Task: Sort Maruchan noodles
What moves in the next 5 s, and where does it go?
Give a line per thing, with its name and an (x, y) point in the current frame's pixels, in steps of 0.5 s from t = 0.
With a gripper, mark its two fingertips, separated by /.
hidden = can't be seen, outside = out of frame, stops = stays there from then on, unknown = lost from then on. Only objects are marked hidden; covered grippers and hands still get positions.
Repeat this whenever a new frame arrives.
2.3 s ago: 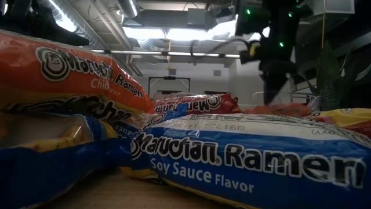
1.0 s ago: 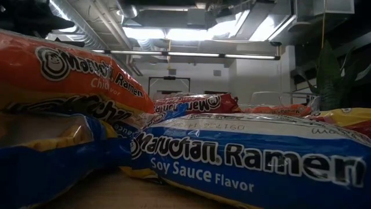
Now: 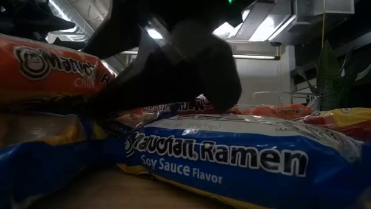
orange chicken ramen packet: (49, 77) (48, 75) (48, 73) (75, 66) (174, 56) (220, 69) (241, 84) (247, 100) (246, 99) (242, 98) (245, 103)
robot's right gripper: (91, 106)/(86, 63) (83, 103)/(78, 72) (75, 84)/(75, 79) (107, 32)/(107, 32) (193, 26)/(194, 26) (236, 50)/(236, 50) (254, 70)/(254, 70) (249, 89)/(249, 89) (245, 86)/(245, 86) (241, 81)/(241, 81) (245, 95)/(245, 95)

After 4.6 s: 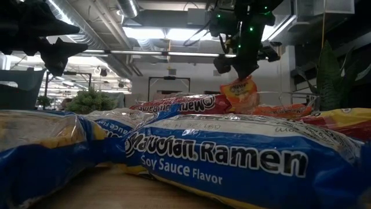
orange chicken ramen packet: (241, 98) (246, 104) (249, 108) (252, 107) (253, 107) (254, 107) (255, 107) hidden (250, 109) stops
blue and yellow ramen packet: (45, 153) (45, 153) (45, 153) (45, 153) (45, 153) (44, 153) (43, 153) (33, 149) (26, 147) (23, 146) (22, 145)
blue and white ramen packet: (120, 128) (120, 128) (120, 128) (120, 128) (119, 128) (117, 127) (115, 127) (95, 127) (83, 127) (78, 126) (77, 126)
dark red ramen packet: (183, 107) (183, 107) (183, 107) (183, 107) (182, 107) (180, 106) (179, 106) (160, 103) (146, 102) (149, 106) (161, 111)
red ramen packet: hidden hidden hidden hidden hidden hidden hidden hidden (208, 106) (195, 83) (178, 57)
robot's right gripper: (241, 82)/(241, 82) (247, 99)/(247, 99) (269, 102)/(271, 101) (264, 105)/(270, 99) (236, 67)/(242, 69) (231, 113)/(254, 125) (219, 126)/(243, 145) (212, 131)/(226, 142) (212, 122)/(213, 122) (200, 64)/(200, 64) (192, 60)/(192, 60)

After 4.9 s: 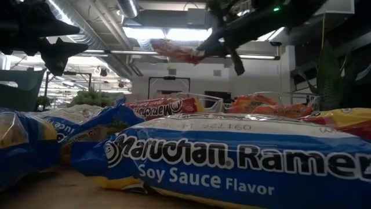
blue soy sauce ramen packet with date stamp: (238, 163) (238, 163) (238, 163) (238, 163) (238, 163) (238, 163) (234, 163) (228, 163) (227, 163) (227, 163) (220, 163)
red ramen packet: (177, 52) (181, 78) (179, 102) hidden hidden hidden hidden hidden hidden hidden hidden
red and yellow ramen packet: (343, 124) (343, 124) (343, 124) (343, 124) (343, 124) (343, 124) (340, 125) (335, 127) (334, 127) (334, 127) (323, 129)
robot's right gripper: (193, 55)/(193, 56) (194, 77)/(194, 77) (196, 102)/(196, 102) (197, 111)/(200, 112) (193, 94)/(200, 97) (244, 56)/(247, 59) (331, 116)/(337, 109) (301, 89)/(322, 96) (289, 114)/(318, 133) (300, 124)/(327, 149) (300, 126)/(329, 156)

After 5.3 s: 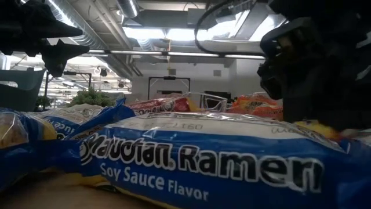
blue and white ramen packet: (77, 126) (75, 126) (70, 125) (65, 124) stops
dark red ramen packet: (157, 111) (147, 116) (143, 118) (138, 120) stops
red and yellow ramen packet: (304, 133) hidden hidden (162, 61) (168, 70) (169, 91) hidden hidden hidden hidden hidden
robot's right gripper: (283, 132)/(305, 153) (274, 136)/(277, 139) (240, 97)/(240, 97) (191, 46)/(191, 46) (188, 52)/(188, 52) (182, 86)/(182, 86) (178, 105)/(178, 105) (177, 105)/(181, 109) (173, 92)/(181, 98) (189, 106)/(190, 106) (190, 118)/(190, 118)

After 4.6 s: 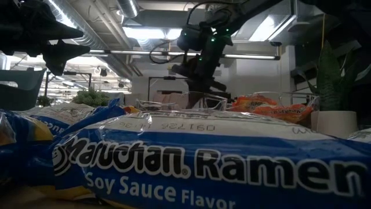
orange chicken ramen packet: (253, 107) (254, 107) (255, 107) (257, 107) (259, 107) stops
dark red ramen packet: (138, 120) (138, 120) (138, 120) (138, 120) (138, 120) (138, 120) (138, 120) (138, 120) (138, 120) (133, 102) (128, 84)
orange ramen packet: (282, 113) (282, 113) (282, 113) (285, 113) (289, 114) (294, 114) stops
clear plastic bin: (205, 108) (208, 108) (210, 107) (214, 107) (217, 107) (224, 107) stops
clear plastic bin: (279, 110) (279, 110) (279, 110) (283, 110) (286, 110) (290, 110) stops
clear plastic bin: (158, 110) (163, 110) (169, 110) (169, 110) (170, 110) (174, 110) (174, 110) (174, 110) hidden hidden (174, 110)
robot's right gripper: (189, 109)/(189, 109) (191, 121)/(191, 121) (204, 127)/(204, 127) (196, 117)/(196, 117) (196, 127)/(196, 127) (193, 101)/(193, 101) (169, 6)/(169, 6) (167, 86)/(156, 75) (148, 151)/(147, 123) (130, 136)/(132, 128) (139, 92)/(140, 89)

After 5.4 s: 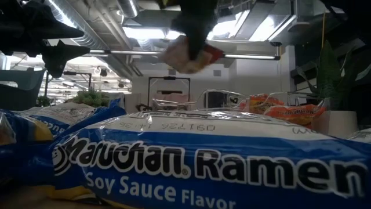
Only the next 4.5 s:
dark red ramen packet: (190, 55) (194, 80) (213, 74) (221, 86) (228, 101) (233, 111) stops
robot's left gripper: (88, 49)/(82, 34) (88, 48)/(82, 34) (88, 48)/(82, 35) (89, 50)/(84, 36) (90, 51)/(86, 38) (90, 51)/(86, 38) (90, 51)/(86, 38) (90, 51)/(86, 38) (90, 52)/(86, 39) (89, 55)/(89, 42)
robot's right gripper: (192, 61)/(194, 59) (200, 82)/(200, 80) (222, 78)/(221, 76) (226, 106)/(225, 103) (225, 110)/(222, 105) (228, 83)/(221, 82) (202, 87)/(202, 85) (232, 110)/(230, 109) (175, 48)/(177, 54) (132, 60)/(142, 72)

